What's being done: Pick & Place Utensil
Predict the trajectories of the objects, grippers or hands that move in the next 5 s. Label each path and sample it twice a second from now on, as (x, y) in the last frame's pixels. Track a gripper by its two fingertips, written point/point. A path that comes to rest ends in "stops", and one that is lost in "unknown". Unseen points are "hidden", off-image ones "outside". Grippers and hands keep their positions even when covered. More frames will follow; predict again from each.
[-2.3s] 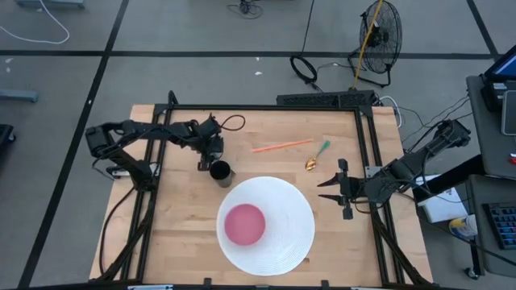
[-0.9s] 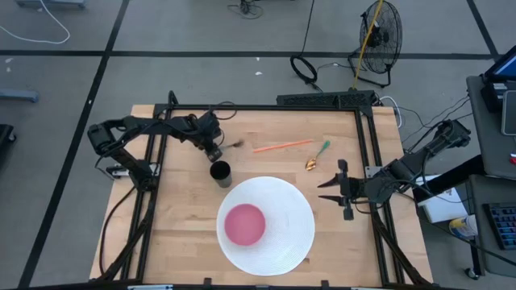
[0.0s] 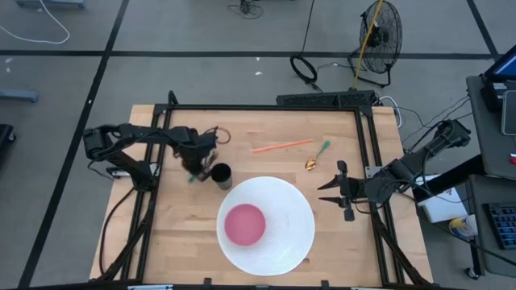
blue-handled fork: (203, 168) (194, 172) (184, 176) (177, 180) (176, 180) (176, 180) (176, 180) (176, 180) (182, 172) (190, 162) (195, 148)
robot's left gripper: (192, 177)/(193, 177) (183, 182)/(183, 183) (183, 171)/(184, 172) (175, 169)/(181, 173) (172, 175)/(178, 179) (173, 173)/(176, 175) (177, 176)/(179, 177) (179, 175)/(179, 175) (185, 167)/(185, 167) (192, 157)/(192, 157) (201, 143)/(201, 143)

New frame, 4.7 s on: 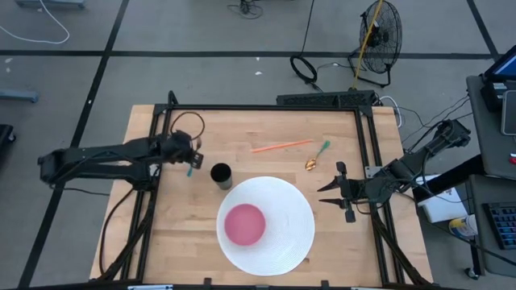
blue-handled fork: (193, 159) (196, 141) (202, 130) (217, 149) hidden (228, 200) (227, 210) (230, 212) (233, 214) stops
robot's left gripper: (197, 152)/(197, 152) (202, 138)/(202, 138) (205, 122)/(205, 122) (224, 147)/(224, 147) (233, 178)/(233, 178) (233, 198)/(233, 198) (230, 212)/(230, 212) (232, 218)/(232, 218) (238, 219)/(238, 219) stops

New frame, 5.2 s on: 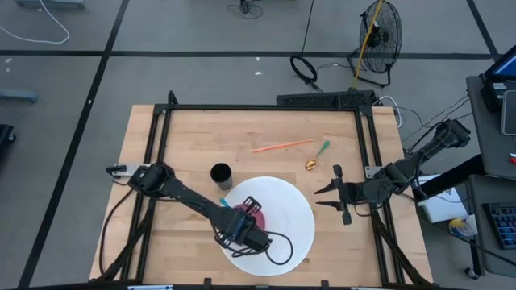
gold spoon with green handle: (318, 155) (318, 155) (318, 155) (318, 155) (318, 155) (319, 156) (320, 156) (322, 156) (326, 157) (328, 158) (319, 157)
robot's left gripper: (240, 216)/(238, 219) (236, 209)/(235, 211) (241, 186)/(241, 189) (217, 174)/(218, 177) (214, 169)/(216, 172) (214, 171)/(215, 174) (213, 169)/(214, 172) (213, 170)/(215, 173) (214, 170)/(215, 173) (218, 175)/(219, 178) (222, 170)/(223, 173)
robot's right gripper: (316, 201)/(314, 193) (316, 202)/(314, 194) (316, 202)/(315, 194) (316, 182)/(316, 175) (319, 150)/(323, 146) (320, 144)/(325, 142) (321, 145)/(326, 144) (319, 147)/(325, 147) (325, 151)/(326, 151) (322, 151)/(323, 151) (317, 150)/(318, 149)

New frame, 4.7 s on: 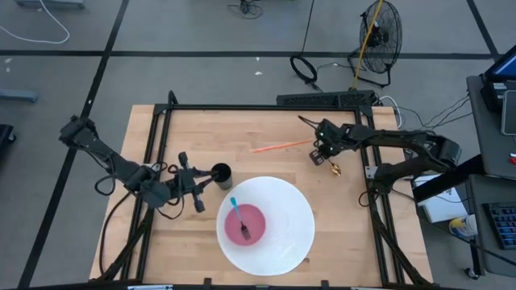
gold spoon with green handle: (327, 159) (314, 155) (302, 163) (293, 187) (285, 206) (278, 210) (275, 210) stops
robot's left gripper: (219, 172)/(220, 175) (226, 173)/(227, 176) (240, 182)/(240, 185) (252, 182)/(252, 185) (254, 190)/(253, 197) (265, 191)/(262, 204) (266, 197)/(263, 207) (268, 199)/(265, 210) (270, 197)/(266, 207) (273, 201)/(269, 211) (273, 202)/(271, 208)
robot's right gripper: (320, 151)/(321, 150) (312, 149)/(312, 148) (296, 158)/(296, 157) (289, 183)/(289, 182) (280, 206)/(279, 205) (273, 208)/(273, 207) stops

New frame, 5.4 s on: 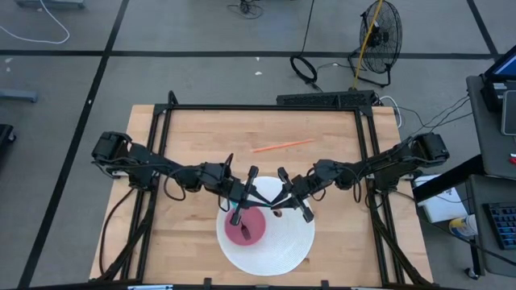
gold spoon with green handle: (273, 209) (274, 208) (272, 206) (264, 207) (252, 210) (244, 212) (243, 213) (244, 215) stops
robot's left gripper: (272, 204)/(272, 205) (273, 202)/(272, 203) (272, 206)/(272, 206) (264, 201)/(264, 201) (255, 203)/(255, 204) (247, 204)/(247, 204) (246, 204)/(246, 204) (248, 207)/(248, 207) (248, 206)/(248, 208) (247, 206)/(247, 207) (245, 203)/(245, 204)
robot's right gripper: (270, 208)/(270, 206) (270, 207)/(268, 202) (272, 211)/(266, 199) (278, 210)/(272, 195) (292, 198)/(288, 183) (314, 188)/(311, 172) stops

